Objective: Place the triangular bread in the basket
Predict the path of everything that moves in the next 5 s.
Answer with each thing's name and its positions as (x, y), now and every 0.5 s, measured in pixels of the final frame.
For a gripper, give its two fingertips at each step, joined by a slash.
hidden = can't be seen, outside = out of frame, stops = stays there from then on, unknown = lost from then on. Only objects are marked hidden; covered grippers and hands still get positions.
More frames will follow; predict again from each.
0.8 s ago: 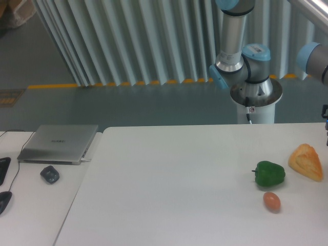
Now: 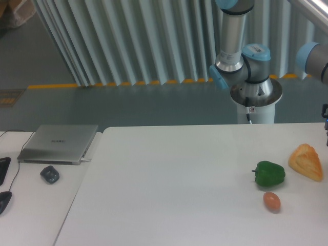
triangular bread: (306, 163) (306, 163) (306, 163) (306, 163) (306, 163) (306, 163) (306, 162) (311, 158) hidden hidden hidden
gripper: outside outside/(326, 148) outside/(320, 148) outside/(315, 150) (323, 169)/(312, 146) (319, 170)/(308, 147) (315, 161)/(314, 159) (322, 156)/(322, 156) outside outside outside

